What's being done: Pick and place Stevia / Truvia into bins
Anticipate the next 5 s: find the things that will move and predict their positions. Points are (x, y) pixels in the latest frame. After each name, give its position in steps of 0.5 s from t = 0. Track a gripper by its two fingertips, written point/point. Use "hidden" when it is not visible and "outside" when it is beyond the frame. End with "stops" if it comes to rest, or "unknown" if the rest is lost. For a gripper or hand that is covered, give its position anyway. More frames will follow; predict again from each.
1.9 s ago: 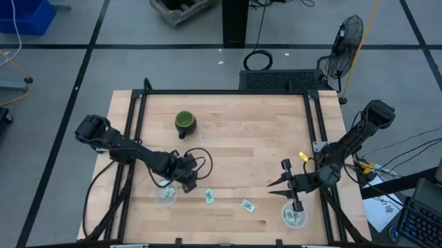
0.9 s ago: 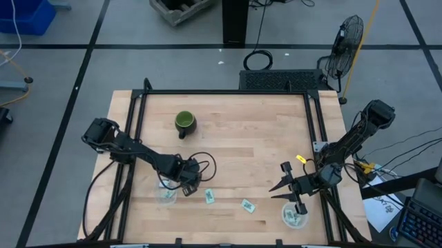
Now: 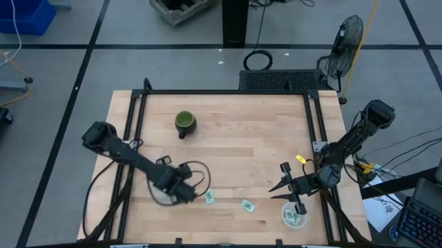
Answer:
light green sweetener packet: (248, 205) (248, 205) (248, 205) (248, 205) (248, 205) (248, 205) (248, 205) (247, 207) (252, 210) (271, 213) (283, 213)
robot's left gripper: (173, 177)/(174, 179) (170, 187)/(171, 189) (180, 179)/(185, 189) (214, 174)/(216, 185) (227, 174)/(227, 184) (226, 176)/(226, 185) stops
robot's right gripper: (270, 197)/(269, 192) (271, 197)/(269, 192) (268, 198)/(266, 193) (253, 204)/(251, 199) (251, 205)/(249, 200) (245, 203)/(244, 194) (246, 206)/(245, 198) (244, 207)/(243, 204) (246, 207)/(246, 207) (270, 209)/(270, 209) (288, 207)/(288, 207)

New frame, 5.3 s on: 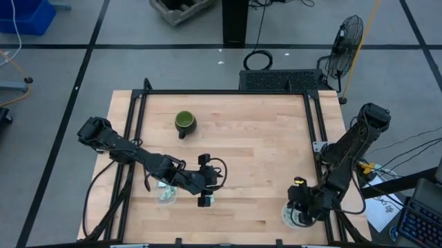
light green sweetener packet: (209, 196) (209, 196) hidden hidden hidden hidden hidden hidden hidden hidden (170, 189)
robot's left gripper: (223, 177)/(223, 185) (215, 175)/(217, 183) (209, 191)/(211, 205) (207, 191)/(210, 205) (209, 193)/(210, 199) (203, 194)/(203, 195) (178, 192)/(178, 193) (165, 187)/(168, 192) (183, 190)/(186, 201) (188, 185)/(187, 194) (173, 174)/(170, 181)
robot's right gripper: (288, 208)/(288, 206) (281, 217)/(280, 212) (256, 201)/(254, 195) (249, 189)/(248, 183) (250, 189)/(249, 183) (250, 189)/(249, 183) (250, 189)/(249, 183) (250, 189)/(249, 183) (252, 191)/(251, 186) (254, 194)/(253, 188) (263, 188)/(262, 183)

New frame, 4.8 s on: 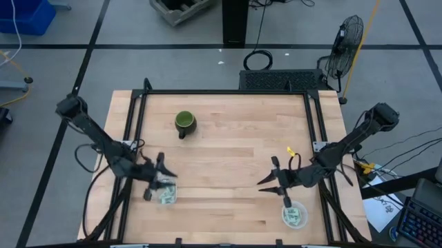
robot's left gripper: (178, 180)/(176, 187) (165, 183)/(160, 190) (163, 177)/(159, 184) (161, 174)/(157, 181) stops
robot's right gripper: (258, 190)/(257, 185) (275, 189)/(273, 184) (282, 179)/(279, 174) (282, 168)/(280, 163) (281, 166)/(279, 161) stops

